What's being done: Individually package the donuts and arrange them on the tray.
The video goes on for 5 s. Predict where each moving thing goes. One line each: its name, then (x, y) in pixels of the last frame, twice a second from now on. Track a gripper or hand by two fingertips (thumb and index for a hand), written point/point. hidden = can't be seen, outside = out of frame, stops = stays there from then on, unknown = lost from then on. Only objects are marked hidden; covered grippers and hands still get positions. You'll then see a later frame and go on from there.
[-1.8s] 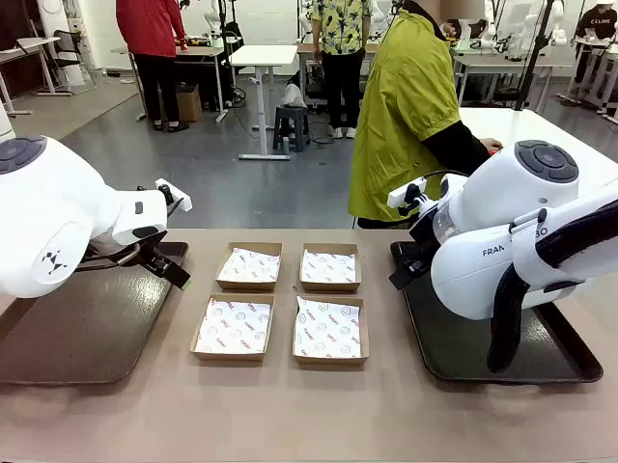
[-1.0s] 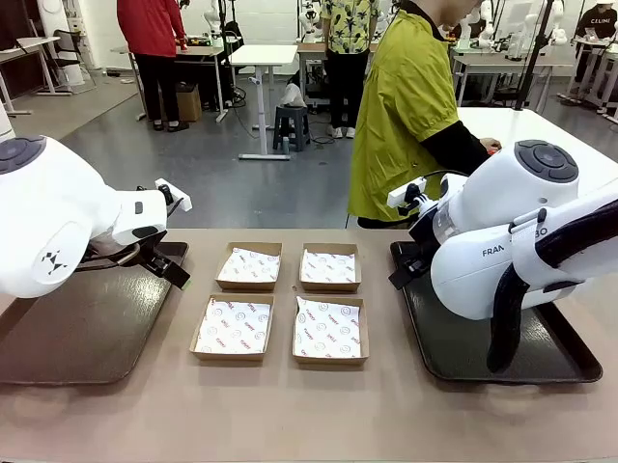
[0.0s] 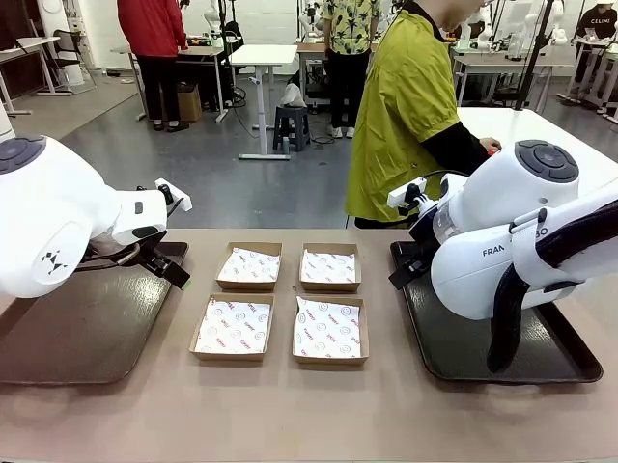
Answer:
yellow frosted donut: hidden hidden (481, 150) (467, 148) (450, 150) (406, 154) (349, 159) (315, 166) (290, 169) (271, 173) (267, 177)
red glazed donut: (496, 153) hidden (479, 141) (467, 138) (459, 140) (427, 147) (381, 155) (354, 167) (334, 171) (317, 175) (314, 177)
dark donut with sprinkles: hidden hidden hidden (499, 148) (488, 156) (436, 165) (370, 173) (315, 182) (283, 186) (263, 192) (264, 197)
chocolate drizzled donut: hidden hidden hidden (494, 139) (495, 146) (458, 159) (404, 170) (358, 186) (332, 191) (317, 195) (317, 199)
small black serving tray: hidden hidden (496, 150) (488, 148) (478, 155) (437, 164) (379, 172) (336, 183) (309, 187) (291, 193) (291, 196)
hand on the left: outside outside outside (480, 162)/(475, 173) (466, 166)/(459, 173) (403, 170)/(393, 176) (331, 172)/(325, 179) (280, 174)/(272, 179) (248, 176)/(239, 182) (225, 181)/(216, 188) (222, 186)/(214, 194)
hand on the right: (494, 147)/(502, 149) outside (478, 129)/(487, 132) (473, 129)/(483, 132) (480, 134)/(489, 136) (461, 148)/(471, 150) (421, 160)/(431, 162) (394, 179)/(405, 187) (376, 183)/(388, 195) (363, 185)/(375, 198) (362, 188)/(374, 199)
robot's left gripper: (185, 285)/(154, 265) (178, 284)/(149, 260) (142, 272)/(112, 244) (148, 279)/(119, 253) (144, 267)/(124, 259) (82, 244)/(85, 258) outside/(18, 260) stops
robot's right gripper: (427, 263)/(395, 284) (447, 252)/(412, 274) (489, 237)/(451, 264) (479, 245)/(442, 267) (486, 261)/(467, 242) (533, 265)/(533, 222) (572, 273)/(576, 228) stops

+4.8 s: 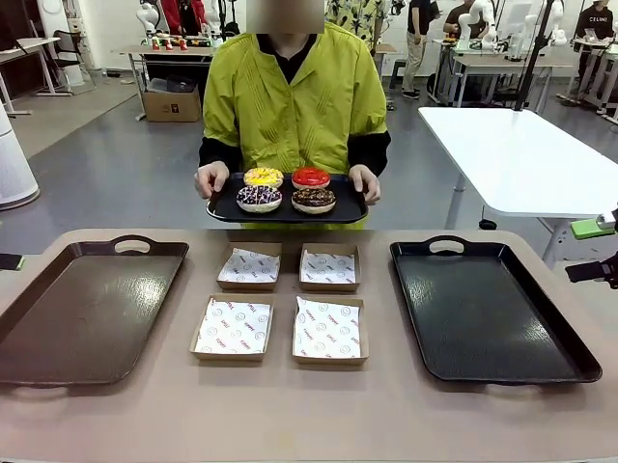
yellow frosted donut: (263, 178) (274, 175) (286, 171) (295, 166) (297, 161) (293, 158) stops
red glazed donut: (310, 178) (320, 175) (330, 172) (338, 168) (338, 163) (333, 158) stops
dark donut with sprinkles: (259, 199) (271, 194) (283, 190) (293, 184) (296, 177) (292, 173) stops
chocolate drizzled donut: (313, 201) (323, 197) (333, 192) (341, 187) (342, 180) (338, 176) stops
small black serving tray: (287, 198) (298, 194) (308, 190) (318, 184) (320, 178) (316, 174) stops
hand on the left: (217, 188)/(209, 196) (230, 184)/(222, 191) (243, 180)/(235, 187) (255, 175)/(246, 182) (258, 169)/(250, 176) (254, 166)/(247, 173) stops
hand on the right: (358, 189)/(371, 201) (366, 185)/(379, 197) (375, 182)/(387, 194) (381, 177)/(393, 188) (380, 172)/(391, 181) (374, 170)/(386, 177) stops
robot's left gripper: outside/(20, 264) outside/(20, 264) (1, 232)/(23, 263) (134, 170)/(119, 191) (214, 214)/(180, 209) (230, 229)/(193, 224) (230, 227)/(194, 221) (227, 237)/(191, 232) (239, 262)/(202, 259) (229, 265)/(224, 265) (229, 263)/(228, 263)

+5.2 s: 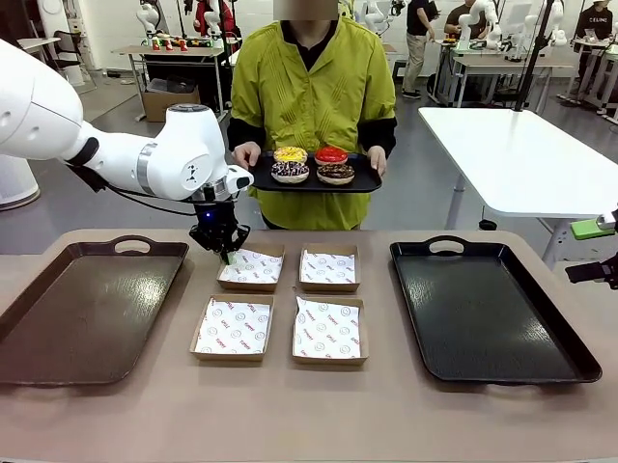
paper-lined cardboard box: (252, 267) (250, 266) (244, 219) (240, 205) (240, 205) (240, 205) (240, 205) (240, 206) (240, 208) (172, 202) (110, 225)
yellow frosted donut: (290, 155) (290, 151) (290, 149) (291, 150) (280, 163) (266, 178) (251, 193) (247, 201) (246, 208) (181, 203) (121, 226)
red glazed donut: (330, 155) (330, 151) (331, 150) (332, 150) (335, 152) (339, 153) (343, 155) (342, 158) (340, 160) (328, 166) (324, 167)
dark donut with sprinkles: (290, 172) (289, 168) (290, 166) (292, 168) (296, 170) (301, 171) (305, 172) (303, 175) (300, 177) (286, 182) (282, 182)
chocolate drizzled donut: (335, 174) (334, 170) (336, 168) (338, 170) (342, 172) (347, 173) (351, 174) (350, 177) (347, 179) (334, 184) (330, 184)
small black serving tray: (314, 173) (313, 169) (314, 167) (316, 168) (320, 170) (324, 171) (328, 172) (327, 175) (324, 178) (310, 183) (306, 183)
hand on the left: (252, 163)/(245, 170) (251, 160)/(243, 164) (253, 152)/(242, 161) (279, 154)/(293, 153) (282, 165)/(294, 165) (278, 178)/(280, 182) (274, 191)/(265, 199) (267, 182)/(259, 192) (259, 167)/(254, 178) (246, 170)/(240, 180) (242, 172)/(235, 182)
hand on the right: (374, 166)/(382, 175) (371, 155)/(380, 169) (372, 153)/(380, 167) (373, 155)/(381, 168) (377, 156)/(385, 169) (381, 157)/(389, 170) (384, 158)/(393, 171) (384, 161)/(393, 174) (383, 164)/(391, 178) (369, 169)/(378, 182) (365, 168)/(374, 181)
robot's left gripper: (231, 262)/(225, 262) (226, 260)/(226, 260) (215, 207)/(215, 207) (210, 194)/(209, 194) (212, 193)/(212, 193) (212, 193)/(212, 193) (212, 193)/(212, 193) (212, 193)/(212, 193) (212, 193)/(212, 193) (153, 189)/(153, 189) (72, 209)/(72, 209)
robot's right gripper: (571, 275)/(574, 233) (571, 275)/(574, 233) (571, 275)/(574, 233) (571, 275)/(574, 233) (571, 275)/(574, 233) (571, 275)/(574, 233) (571, 275)/(574, 233) (571, 275)/(574, 233) (571, 275)/(574, 233) (500, 223)/(483, 185) (418, 211)/(385, 189)

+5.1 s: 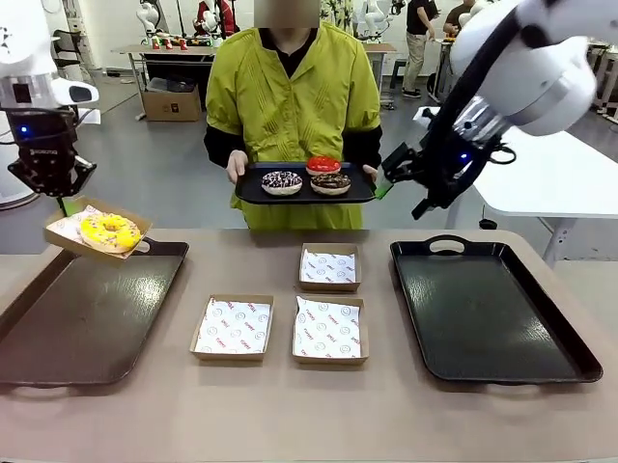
paper-lined cardboard box: (99, 231) (98, 234) (102, 238) (114, 244) (119, 253) (121, 256) (130, 255) (137, 259) (139, 263) (138, 267) (137, 268)
yellow frosted donut: (110, 232) (109, 235) (114, 239) (126, 245) (131, 253) (133, 256) (142, 256) (147, 259) (149, 262) stops
red glazed donut: (323, 167) (334, 162) (341, 159) (344, 158) stops
dark donut with sprinkles: (282, 182) (293, 176) (301, 172) (304, 170) stops
chocolate drizzled donut: (330, 184) (340, 178) (348, 174) (350, 173) hidden hidden hidden hidden (354, 173) stops
small black serving tray: (306, 183) (316, 178) (324, 174) (327, 172) stops
hand on the left: (241, 172)/(235, 182) (252, 166)/(246, 177) (261, 162)/(255, 174) (266, 159)/(259, 171) (269, 157)/(261, 169) stops
robot's left gripper: (69, 214)/(69, 214) (68, 221)/(68, 221) (69, 222)/(69, 222) (87, 237)/(87, 237) (93, 241)/(92, 242) (95, 247)/(95, 247) (103, 247)/(103, 247) (112, 249)/(112, 249) (127, 251)/(97, 255) (129, 251)/(93, 255) (130, 249)/(90, 254)
robot's right gripper: (413, 217)/(379, 197) (407, 222)/(373, 203) (408, 225)/(372, 207) (387, 264)/(346, 258) (380, 264)/(340, 262) (373, 263)/(335, 260) (376, 264)/(337, 262) (381, 271)/(342, 268) (362, 275)/(353, 274) (358, 274)/(357, 274) (358, 274)/(357, 274)

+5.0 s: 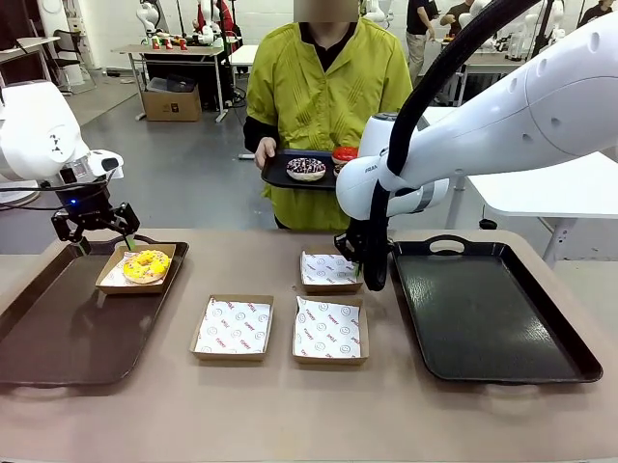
paper-lined cardboard box: (331, 269) (326, 257) (341, 211) (337, 205) (340, 211) stops
red glazed donut: (348, 156) (346, 155) (347, 152) (342, 153) (338, 157) (333, 171) (328, 185) (337, 205) stops
dark donut with sprinkles: (305, 169) (304, 169) (303, 167) (296, 169) (292, 173) (294, 176) (295, 178) (297, 180) (293, 181) (288, 183) (281, 183)
chocolate drizzled donut: (352, 172) (351, 172) (350, 170) (343, 172) (339, 175) (340, 177) (342, 178) (343, 180) (340, 182) (335, 183) (328, 184)
small black serving tray: (328, 171) (326, 170) (325, 168) (320, 170) (316, 173) (318, 176) (320, 178) (321, 180) (317, 181) (311, 183) (305, 183)
hand on the left: (270, 154)/(262, 168) (268, 152)/(261, 167) (259, 144)/(249, 168) (326, 132)/(340, 125) (334, 159)/(355, 159) (340, 169)/(345, 176) (346, 178)/(334, 192) (341, 171)/(332, 186) (309, 171)/(301, 184) (270, 173)/(263, 183) (242, 175)/(236, 183)
robot's left gripper: (130, 249)/(90, 254) (122, 222)/(85, 236) (6, 168)/outside outside outside stops
robot's right gripper: (358, 274)/(357, 274) (355, 255)/(355, 255) (372, 214)/(372, 214) stops

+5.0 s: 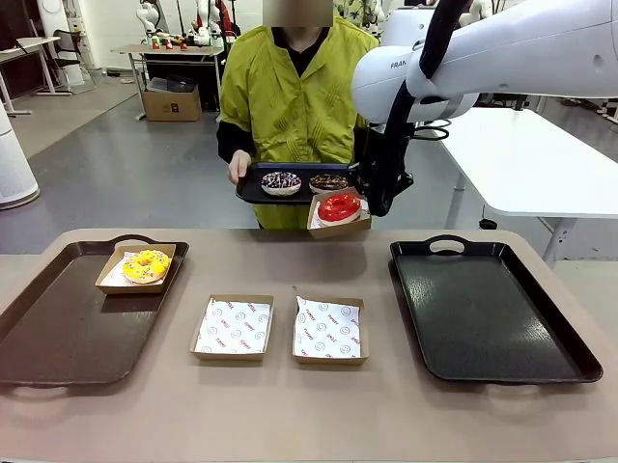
paper-lined cardboard box: (340, 212) (340, 212) (367, 211) (451, 210) (458, 229) (456, 236) (455, 236) (455, 236) (455, 236) (453, 245) (445, 253)
red glazed donut: (339, 209) (339, 209) (363, 208) (441, 210) (448, 229) (446, 236) (445, 236) (445, 236) (445, 236) (444, 245) (437, 254)
dark donut with sprinkles: (281, 183) (279, 185) (285, 184) (297, 181) (301, 181) stops
chocolate drizzled donut: (328, 184) (328, 186) (333, 185) (345, 183) (350, 183) stops
small black serving tray: (305, 183) (304, 185) (309, 184) (322, 182) (326, 182) stops
hand on the left: (242, 175)/(236, 183) (240, 176)/(233, 185) (246, 175)/(239, 183) (258, 173)/(251, 181) (262, 172)/(254, 181) stops
hand on the right: outside outside (371, 170)/(379, 181) (387, 173)/(391, 184) (391, 172)/(396, 184) (390, 170)/(397, 183) stops
robot's left gripper: outside outside outside (60, 181)/(24, 212) (138, 218)/(90, 231) (181, 258)/(132, 265) (202, 290)/(154, 294) (201, 289)/(153, 293) (201, 290)/(154, 294) (207, 302)/(158, 304) (217, 307)/(169, 308)
robot's right gripper: (371, 213)/(371, 213) (371, 213)/(371, 213) (407, 212)/(406, 212) (482, 210)/(481, 210) (492, 230)/(491, 230) (485, 238)/(484, 237) (485, 237)/(485, 237) (485, 237)/(485, 237) (485, 237)/(485, 237) (484, 245)/(483, 245) (475, 256)/(475, 256)

